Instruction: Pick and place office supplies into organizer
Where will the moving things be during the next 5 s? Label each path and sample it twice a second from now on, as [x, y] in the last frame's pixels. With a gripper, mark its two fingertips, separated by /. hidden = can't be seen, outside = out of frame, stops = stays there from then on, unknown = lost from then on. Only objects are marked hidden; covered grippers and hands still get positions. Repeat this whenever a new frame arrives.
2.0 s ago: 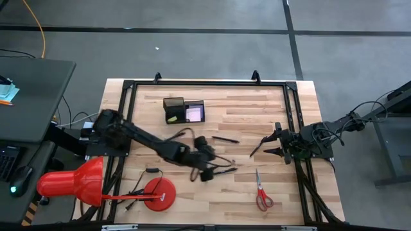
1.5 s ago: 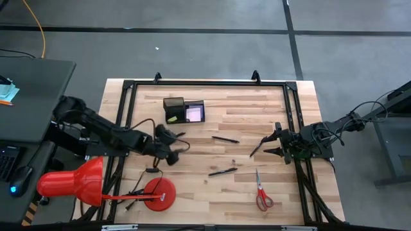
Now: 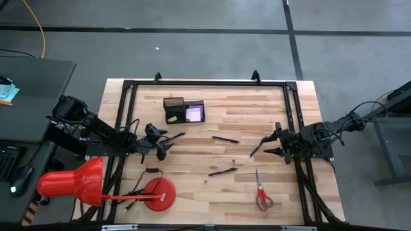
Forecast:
black pen: [173, 137] [173, 137] [173, 137] [173, 137] [173, 137] [173, 137] [174, 138] [177, 142] [180, 141] [183, 140] [185, 140]
robot's left gripper: [168, 133]/[174, 145] [168, 134]/[174, 146] [170, 133]/[176, 143] [171, 135]/[174, 143] [170, 136]/[172, 140] [171, 137]/[172, 140] [174, 140]/[174, 140] [176, 143]/[176, 143] [180, 142]/[180, 143] [182, 141]/[182, 142] [184, 141]/[184, 141]
robot's right gripper: [263, 151]/[261, 142] [263, 151]/[261, 142] [263, 151]/[261, 142] [263, 151]/[261, 142] [263, 151]/[261, 142] [263, 151]/[261, 142] [263, 151]/[261, 142] [262, 143]/[261, 137] [257, 137]/[257, 132] [251, 138]/[252, 130] [239, 146]/[240, 136]

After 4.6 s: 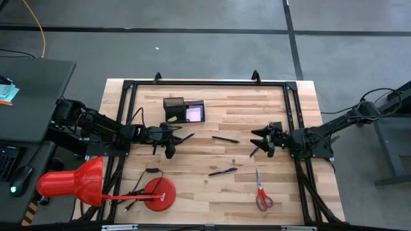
robot's right gripper: [249, 140]/[250, 132] [234, 145]/[236, 136] [213, 149]/[215, 139] [207, 144]/[208, 134] [200, 141]/[201, 131] [198, 140]/[199, 130] [195, 141]/[196, 132] [193, 140]/[194, 132] [193, 138]/[193, 133] [193, 137]/[193, 136] [193, 134]/[193, 132]

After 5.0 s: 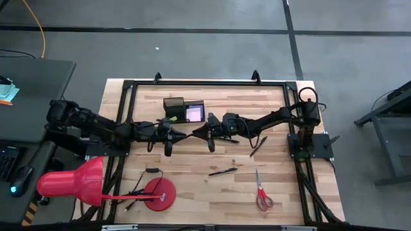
black pen: [184, 138] [186, 131] [187, 124] [180, 121] [179, 109] [178, 106] [178, 103] [176, 105] [171, 105] stops
robot's left gripper: [186, 136]/[186, 137] [178, 130]/[178, 131] [164, 123]/[164, 124] [161, 126]/[161, 128] [161, 124]/[160, 136] [161, 123]/[161, 139] stops
robot's right gripper: [193, 134]/[193, 132] [193, 130]/[193, 128] [192, 123]/[193, 122] [184, 119]/[184, 118] [184, 103]/[185, 101] [187, 94]/[188, 92] [180, 97]/[181, 96] [179, 100]/[180, 97] [177, 104]/[179, 96] [182, 138]/[182, 130] [166, 184]/[163, 176]

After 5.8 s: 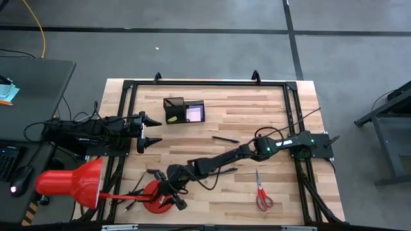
robot's left gripper: [162, 125]/[162, 139] [162, 125]/[162, 139] [162, 126]/[162, 140] [162, 125]/[162, 139] [161, 122]/[163, 136] [161, 121]/[163, 135] [160, 119]/[163, 133] [160, 117]/[163, 131] stops
robot's right gripper: [159, 209]/[154, 203] [158, 207]/[153, 202] [157, 174]/[150, 168] [182, 146]/[178, 138] [206, 140]/[205, 133] [216, 141]/[217, 135] [223, 139]/[225, 134] [224, 144]/[225, 139] [222, 145]/[223, 139] [229, 142]/[231, 137] [230, 142]/[231, 138]

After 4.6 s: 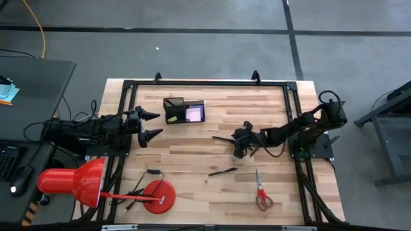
black pen: [225, 139] [225, 139] [224, 139] [217, 137] [211, 139] [202, 139] [199, 138] stops
robot's left gripper: [160, 116]/[163, 130] [160, 116]/[163, 130] [160, 115]/[163, 129] [160, 114]/[163, 128] [164, 123]/[163, 138] [169, 125]/[170, 139] [173, 125]/[174, 138] [174, 126]/[175, 136] [181, 129]/[181, 137] [190, 130]/[191, 138] [193, 132]/[193, 139]
robot's right gripper: [229, 142]/[231, 136] [230, 142]/[231, 139] [229, 142]/[229, 141] [222, 140]/[222, 139] [216, 142]/[216, 141] [209, 142]/[209, 141] [206, 140]/[206, 139] stops

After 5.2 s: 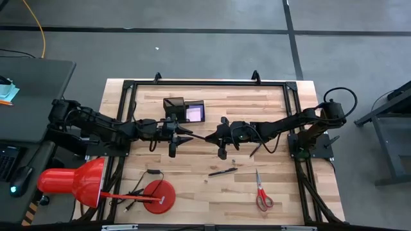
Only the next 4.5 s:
robot's right gripper: [205, 140]/[205, 139] [205, 140]/[206, 139] [206, 142]/[207, 137] [216, 141]/[219, 136] [204, 144]/[206, 138] [215, 139]/[216, 134] [209, 142]/[209, 135] [208, 142]/[208, 135] [207, 140]/[207, 133] [206, 136]/[207, 129]

